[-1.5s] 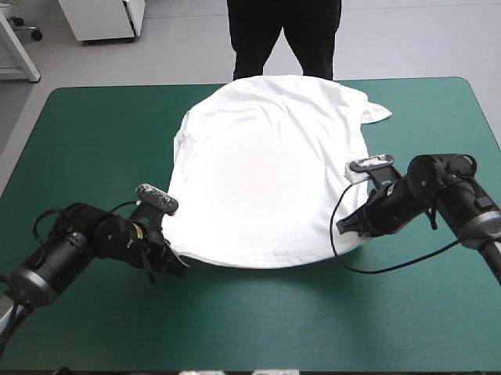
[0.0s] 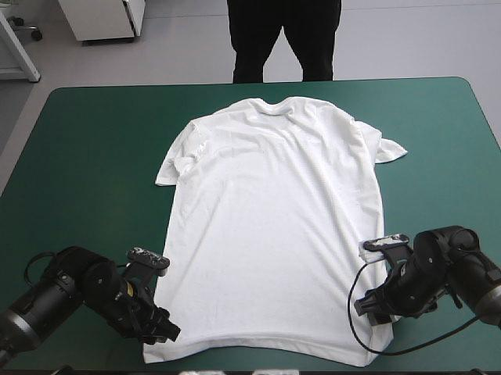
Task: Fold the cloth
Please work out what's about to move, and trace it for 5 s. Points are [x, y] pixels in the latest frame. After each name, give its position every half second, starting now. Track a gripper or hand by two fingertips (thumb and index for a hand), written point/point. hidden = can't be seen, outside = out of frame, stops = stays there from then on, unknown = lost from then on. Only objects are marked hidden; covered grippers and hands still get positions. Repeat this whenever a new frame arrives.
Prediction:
white t-shirt: [273, 233] [273, 233] [273, 233] [273, 233] [273, 233] [273, 233] [272, 232] [267, 217] [261, 169] [261, 154] [265, 128]
left gripper: [169, 323]/[150, 341] [175, 266]/[149, 274] [181, 209]/[147, 206] [189, 197]/[172, 194] [189, 197]/[182, 195] [189, 197]/[186, 196] [186, 193]/[182, 193] [167, 163]/[163, 164] [131, 89]/[129, 92] [118, 69]/[115, 71] [143, 36]/[140, 38]
right gripper: [374, 323]/[398, 314] [374, 266]/[402, 259] [373, 210]/[406, 203] [370, 191]/[406, 186] [361, 189]/[396, 186] [354, 188]/[382, 187] [361, 181]/[365, 181] [372, 153]/[375, 153] [388, 109]/[391, 111] [383, 73]/[386, 76] [374, 34]/[376, 38]

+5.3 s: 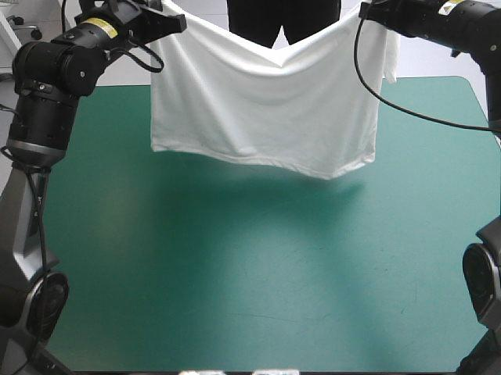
white t-shirt: [271, 97] [272, 126] [271, 165] [271, 197] [271, 216] [273, 221] stops
left gripper: [160, 5]/[157, 7] [170, 74]/[168, 76] [169, 169]/[166, 171] [164, 238]/[162, 240] [166, 267]/[157, 279] [166, 208]/[154, 232] [164, 178]/[153, 206] [162, 180]/[151, 208] [152, 178]/[141, 209] [143, 177]/[132, 209] [142, 177]/[130, 209]
right gripper: [366, 8]/[368, 11] [362, 71]/[365, 74] [363, 163]/[366, 166] [370, 233]/[373, 235] [373, 258]/[391, 256] [395, 230]/[425, 226] [397, 214]/[430, 212] [394, 217]/[414, 216] [395, 219]/[402, 219] [367, 198]/[371, 198] [333, 206]/[338, 205]

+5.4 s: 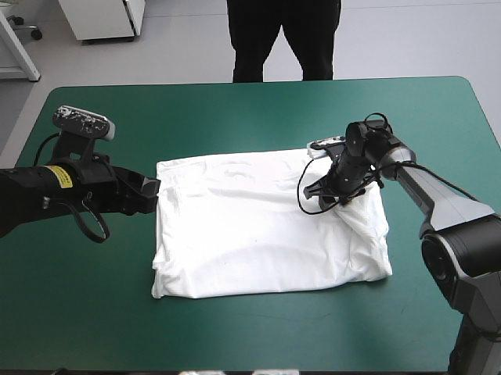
white t-shirt: [270, 221] [270, 221] [270, 221] [270, 221] [270, 221] [270, 221] [270, 221] [268, 220] [262, 211] [257, 197] [261, 193]
left gripper: [141, 176]/[129, 209] [134, 186]/[124, 220] [153, 237]/[129, 254] [173, 290]/[134, 287] [167, 289]/[157, 288] [166, 289]/[162, 288] [166, 289]/[162, 288] [160, 283]/[156, 283] [152, 243]/[149, 244] [148, 196]/[145, 197] [161, 179]/[158, 180]
right gripper: [324, 209]/[346, 202] [344, 161]/[353, 183] [358, 175]/[367, 200] [371, 190]/[381, 218] [368, 240]/[377, 267] [371, 254]/[380, 280] [370, 277]/[374, 282] [369, 279]/[373, 281] [376, 248]/[379, 250] [363, 188]/[365, 190] [354, 168]/[356, 170]
human hand: outside outside outside [232, 13]/[230, 24] [262, 6]/[246, 31] outside outside outside outside outside outside

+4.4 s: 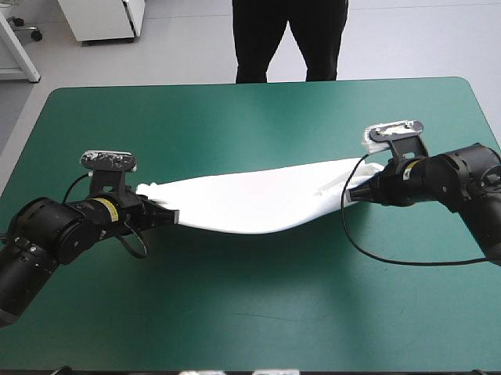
white t-shirt: [256, 198] [260, 194] [265, 190] [265, 190] [265, 191] [265, 191] [265, 191] [265, 191] [263, 189] [262, 185] [259, 182]
left gripper: [145, 199]/[142, 201] [158, 183]/[155, 184] [171, 167]/[168, 168] [192, 174]/[189, 176] [213, 180]/[210, 183] [236, 188]/[233, 190] [251, 193]/[248, 194] [254, 194]/[250, 195] [254, 194]/[250, 195] [254, 194]/[250, 195] [250, 188]/[247, 190]
right gripper: [365, 192]/[367, 195] [356, 172]/[358, 175] [348, 153]/[351, 156] [369, 149]/[371, 161] [390, 145]/[390, 166] [400, 142]/[402, 168] [382, 155]/[380, 178] [369, 159]/[362, 182] [360, 155]/[354, 172] [351, 151]/[348, 160] [342, 146]/[341, 150]

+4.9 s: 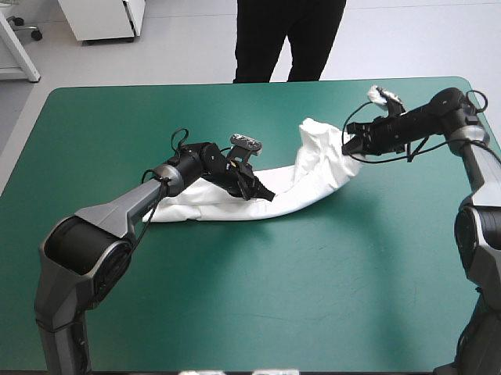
white t-shirt: [261, 183] [256, 181] [251, 180] [241, 182] [228, 186] [215, 191] [210, 192] [210, 192] [210, 192] [210, 192] [248, 189]
left gripper: [254, 194]/[250, 195] [240, 174]/[237, 175] [227, 153]/[224, 156] [199, 141]/[196, 143] [161, 133]/[158, 136] [123, 125]/[120, 129] [109, 122]/[106, 127] stops
right gripper: [344, 148]/[344, 152] [336, 141]/[335, 145] [327, 134]/[327, 138] [299, 139]/[300, 143] [259, 152]/[259, 157] [218, 165]/[219, 170] [245, 140]/[242, 156] [275, 127]/[270, 151] [265, 148]/[260, 172] [257, 172]/[256, 186] [293, 187]/[294, 191]

